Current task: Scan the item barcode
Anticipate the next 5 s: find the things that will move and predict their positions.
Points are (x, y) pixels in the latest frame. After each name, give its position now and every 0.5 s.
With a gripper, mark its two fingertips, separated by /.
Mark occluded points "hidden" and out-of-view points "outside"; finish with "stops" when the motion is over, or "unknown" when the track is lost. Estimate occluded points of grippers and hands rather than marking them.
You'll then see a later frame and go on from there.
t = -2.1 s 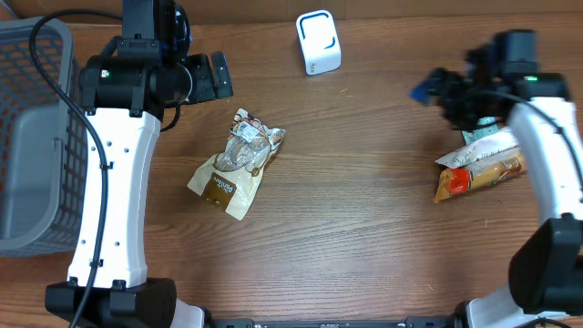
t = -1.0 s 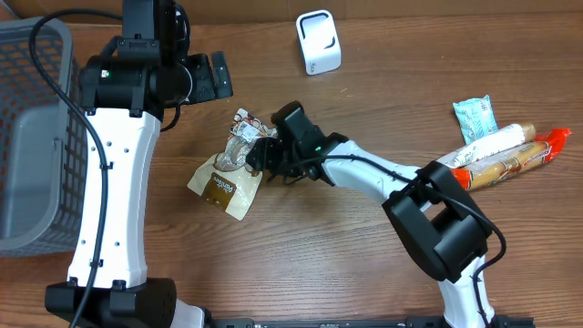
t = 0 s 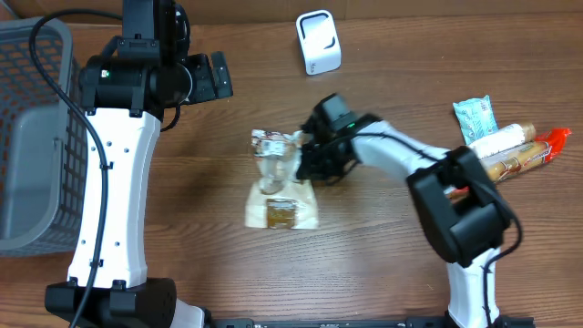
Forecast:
cream and brown snack pouch: (282, 181) (306, 175) (300, 176) (287, 178) (284, 179) (306, 164) (331, 119) (356, 103) hidden (364, 14) (353, 20)
right gripper: (297, 171)/(301, 155) (311, 165)/(320, 147) (297, 165)/(310, 150) (283, 165)/(297, 152) (284, 165)/(296, 154) (308, 150)/(317, 142) (337, 109)/(344, 104) (361, 94)/(368, 87) outside (322, 9)/(333, 5) (314, 15)/(328, 12)

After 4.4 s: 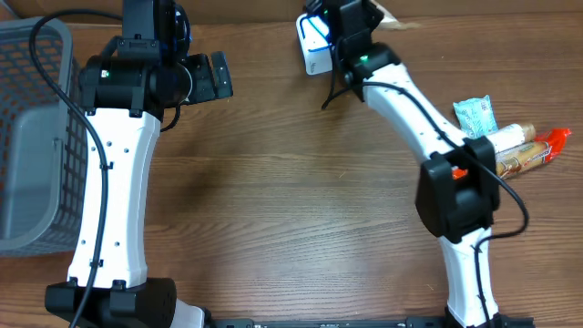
cream and brown snack pouch: (366, 13) (355, 19) (344, 25) (344, 23) (343, 22) (343, 20) (339, 31) (337, 35) hidden (519, 86) (513, 109)
right gripper: (323, 7)/(333, 4) (315, 14)/(329, 11) (307, 20)/(324, 18) (305, 20)/(324, 18) (304, 20)/(323, 18) (302, 20)/(322, 18) (300, 28)/(320, 28) (298, 32)/(318, 32) outside (534, 86)/(541, 75) (525, 103)/(536, 108)

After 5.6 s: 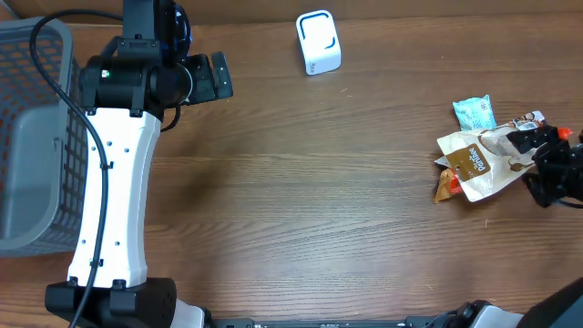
left gripper: (206, 93)/(225, 90) (206, 93)/(225, 90) (206, 93)/(225, 90) (206, 93)/(225, 90) (206, 93)/(225, 90) (206, 93)/(225, 90) (206, 93)/(225, 90) (206, 93)/(225, 90) (206, 93)/(225, 90) (206, 93)/(225, 90) (190, 111)/(222, 106)
right gripper: (507, 137)/(527, 173) (502, 156)/(528, 165) (503, 167)/(531, 164) (480, 156)/(525, 154) (451, 152)/(512, 150) (441, 170)/(496, 169) (432, 181)/(481, 180) stops

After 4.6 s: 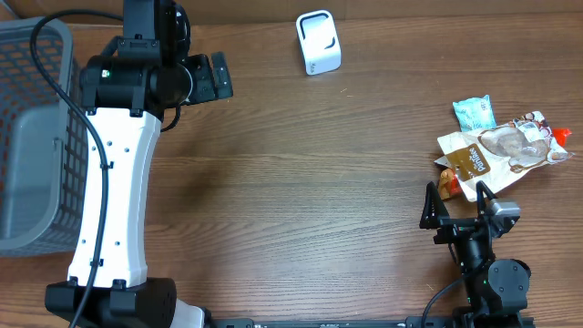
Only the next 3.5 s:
left gripper: (206, 93)/(225, 90) (186, 115)/(221, 110) (167, 137)/(217, 129) (157, 158)/(217, 153) (180, 178)/(238, 187) (188, 185)/(244, 197) stops

